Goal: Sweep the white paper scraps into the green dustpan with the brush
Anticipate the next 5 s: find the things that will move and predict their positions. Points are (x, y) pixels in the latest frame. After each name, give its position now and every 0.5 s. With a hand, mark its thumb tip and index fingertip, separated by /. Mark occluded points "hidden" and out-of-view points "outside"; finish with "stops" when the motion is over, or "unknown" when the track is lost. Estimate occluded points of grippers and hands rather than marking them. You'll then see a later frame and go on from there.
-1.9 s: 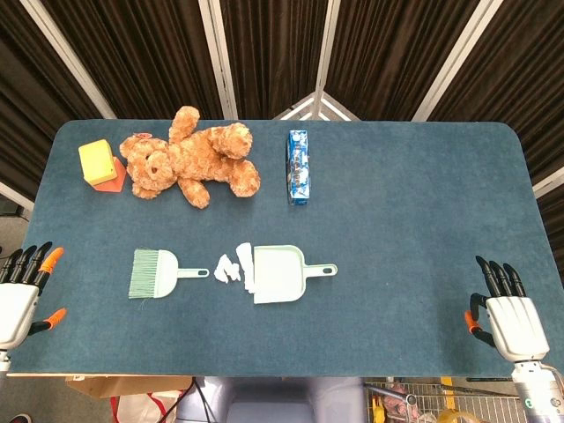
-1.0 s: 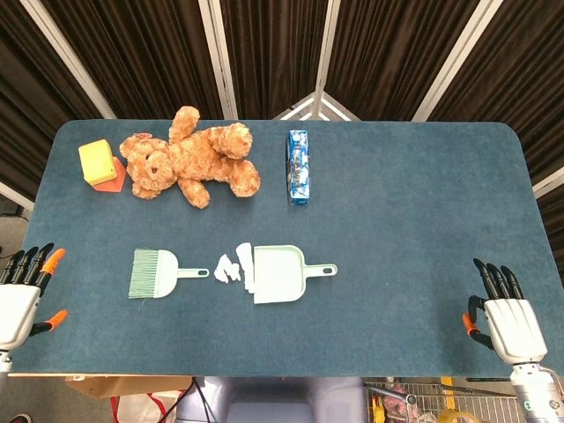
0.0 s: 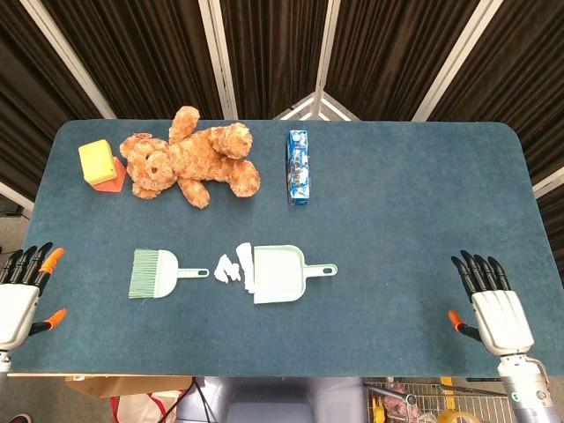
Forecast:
left robot hand: (64, 310)/(63, 249) (67, 310)/(65, 249) (67, 309)/(65, 247) (68, 308)/(65, 247) (69, 308)/(67, 247) (69, 308)/(68, 247) (83, 281)/(83, 222) (112, 263)/(116, 226) (151, 274)/(154, 248) (170, 279)/(173, 259) (185, 280)/(189, 264)
right robot hand: (450, 312)/(453, 257) (405, 290)/(402, 251) (358, 289)/(353, 260) (336, 287)/(332, 262) (328, 285)/(324, 261) (324, 284)/(321, 265) (323, 282)/(321, 263) stops

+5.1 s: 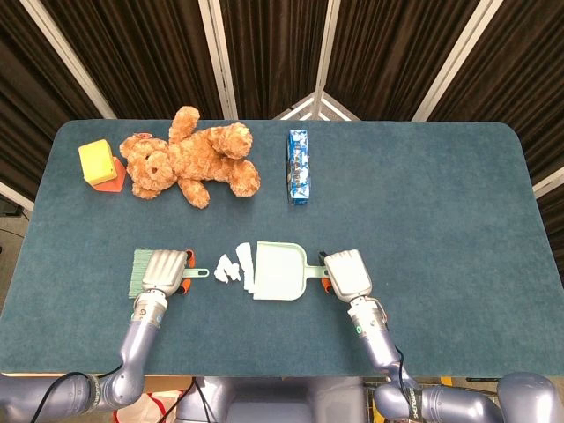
green hand brush: (163, 274) (163, 274) (166, 272) (185, 263) (208, 263) (234, 263) (257, 264) (262, 258) (247, 249) (247, 252) (269, 261)
crumpled white paper scrap: (227, 269) (227, 269) (227, 269) (227, 269) (227, 269) hidden hidden hidden (257, 268) (261, 269) (274, 272)
long white paper scrap: (247, 267) (247, 267) (247, 267) (247, 267) (247, 267) (248, 268) hidden (254, 271) (253, 270) (256, 270) (270, 271)
left robot hand: (188, 280)/(192, 265) (186, 280)/(190, 266) (188, 280)/(191, 266) (203, 271)/(206, 257) (222, 273)/(226, 259) (248, 273)/(251, 259) (271, 277)/(274, 262) (271, 272)/(275, 256) (254, 264)/(259, 248) (252, 266)/(256, 251) (272, 274)/(278, 260)

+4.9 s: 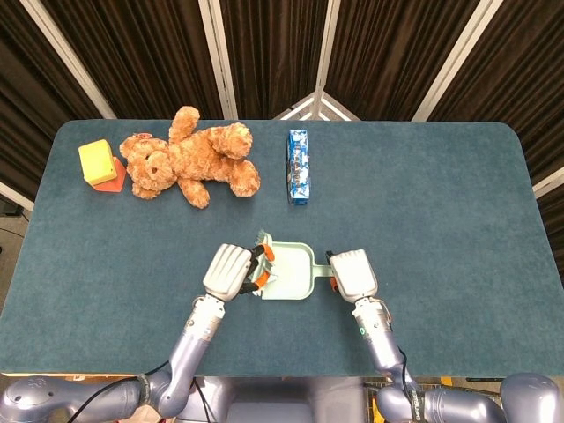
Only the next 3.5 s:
green hand brush: (263, 261) (293, 260) (287, 253) (263, 237) (229, 229) (187, 241) hidden (171, 271)
crumpled white paper scrap: (267, 271) (300, 276) (303, 276) (307, 276) stops
long white paper scrap: (263, 271) (298, 270) (296, 269) (299, 270) stops
left robot hand: (267, 273)/(272, 259) (293, 278)/(299, 263) (285, 276)/(292, 258) (261, 262)/(267, 242) (229, 252)/(237, 232) (190, 255)/(202, 233) (180, 265)/(198, 230) (188, 271)/(210, 214)
right robot hand: (332, 279)/(330, 261) (332, 279)/(329, 261) (335, 278)/(332, 258) (343, 277)/(335, 242) (354, 273)/(343, 230) (366, 267)/(356, 226) (372, 266)/(363, 225) (382, 260)/(375, 218)

